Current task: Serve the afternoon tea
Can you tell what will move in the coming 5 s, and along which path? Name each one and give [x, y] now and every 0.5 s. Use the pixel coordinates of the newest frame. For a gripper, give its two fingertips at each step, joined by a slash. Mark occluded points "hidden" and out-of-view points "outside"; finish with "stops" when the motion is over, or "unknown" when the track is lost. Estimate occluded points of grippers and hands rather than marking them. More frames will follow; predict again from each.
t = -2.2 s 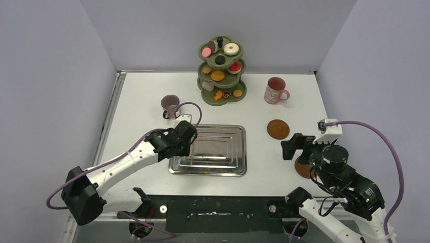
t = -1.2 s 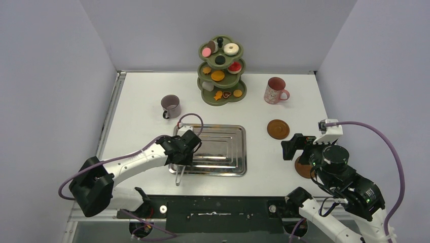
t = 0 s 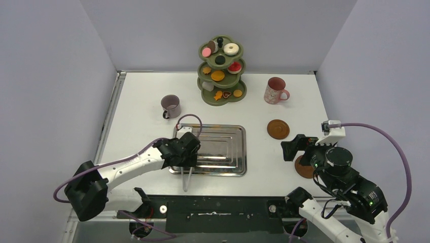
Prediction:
round brown coaster: [278, 129] [278, 129] [278, 129] [278, 129] [278, 129] [278, 129] [277, 128] [267, 123] [254, 118] [239, 116] [227, 115]
robot's left gripper: [181, 162]/[193, 163] [173, 135]/[193, 137] [167, 111]/[186, 113] [163, 117]/[182, 121] [157, 117]/[178, 121] stops
robot's right gripper: [282, 142]/[304, 143] [274, 138]/[295, 139] [263, 124]/[286, 124] [273, 114]/[293, 116] [286, 131]/[296, 136] [282, 132]/[288, 137] [280, 133]/[285, 137] [273, 129]/[278, 132] [257, 121]/[262, 122] [244, 117]/[249, 118] [231, 117]/[236, 117]

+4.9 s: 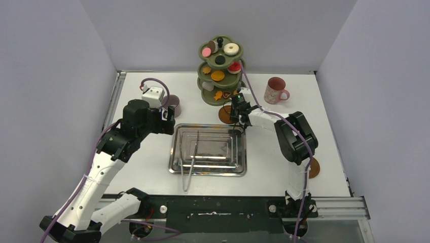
round brown coaster: [229, 115] [218, 116] stops
round brown coaster: [307, 166] [307, 166] [307, 166] [307, 166] [307, 166] [307, 166] [307, 166] [307, 166] [307, 166] [305, 163] [296, 153]
robot's left gripper: [154, 116]/[175, 121] [154, 116]/[175, 121] [154, 116]/[175, 121] [154, 116]/[175, 121] [157, 117]/[178, 122] [163, 118]/[183, 123] [165, 118]/[184, 124] [164, 117]/[183, 124] stops
robot's right gripper: [233, 117]/[238, 117] [222, 118]/[227, 118] [220, 117]/[225, 117] [218, 117]/[227, 117] [233, 116]/[244, 118] [272, 129]/[284, 134] [296, 145]/[305, 152] [303, 156]/[309, 164] [303, 156]/[309, 164] [297, 154]/[303, 163] [284, 142]/[292, 149]

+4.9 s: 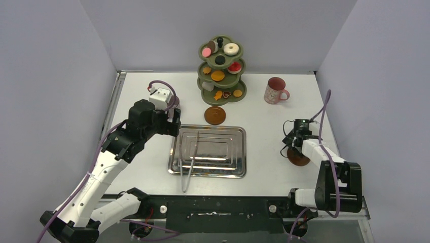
round brown coaster: [299, 155] [278, 143] [267, 132] [251, 122] [245, 117] stops
robot's right gripper: [287, 144]/[295, 151] [265, 136]/[273, 140] [256, 126]/[263, 128] [239, 119]/[246, 119] [232, 115]/[238, 114] [229, 110]/[239, 108] [244, 96]/[263, 94] [275, 91]/[294, 89] [275, 99]/[292, 97] [273, 95]/[289, 92] [264, 100]/[276, 96]

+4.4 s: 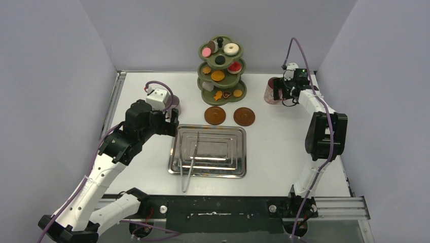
pink patterned mug: [275, 91] [274, 91] [273, 91] [272, 91] [273, 94] [272, 97] [264, 97] [252, 105] [248, 107] stops
robot's right gripper: [274, 95]/[290, 92] [264, 99]/[277, 96] [268, 99]/[276, 98] [272, 98]/[275, 97] [273, 101]/[276, 101] [273, 104]/[276, 103] [264, 105]/[267, 104] [255, 112]/[257, 111] [251, 114]/[253, 113] [250, 116]/[252, 115] [248, 117]/[258, 111]

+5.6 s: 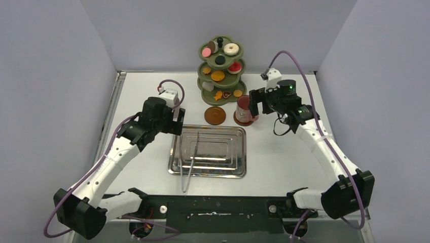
purple mug with black handle: [171, 107] [171, 107] [171, 107] [169, 104] [169, 102] [182, 103] [197, 105] [210, 108] [215, 111] stops
robot's left gripper: [162, 120]/[182, 125] [157, 120]/[168, 120] [164, 116]/[170, 116] [167, 112]/[168, 112] [167, 111]/[168, 111] [178, 106]/[179, 107] [193, 112]/[194, 113] [204, 114]/[205, 115] [209, 118]/[210, 119] [209, 115]/[210, 117] [210, 113]/[211, 114]
robot's right gripper: [249, 107]/[267, 100] [250, 123]/[268, 118] [253, 122]/[271, 117] [253, 123]/[270, 118] [255, 125]/[273, 119] [256, 125]/[274, 119] [258, 126]/[277, 120] [260, 126]/[280, 120] stops

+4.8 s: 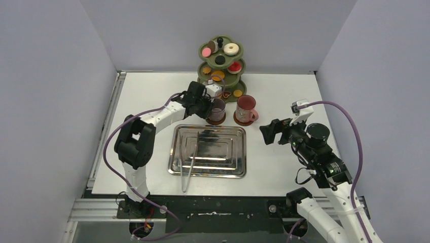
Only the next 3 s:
robot's left gripper: [210, 113]/[211, 114] [210, 113]/[211, 114] [207, 109]/[212, 113] [196, 94]/[213, 103] [175, 98]/[194, 105] [168, 121]/[188, 125] [165, 121]/[184, 125]
robot's right gripper: [261, 127]/[280, 121] [261, 127]/[280, 122] [260, 128]/[280, 123] [259, 129]/[278, 125] [263, 127]/[282, 127] [267, 129]/[287, 130] [267, 128]/[287, 130]

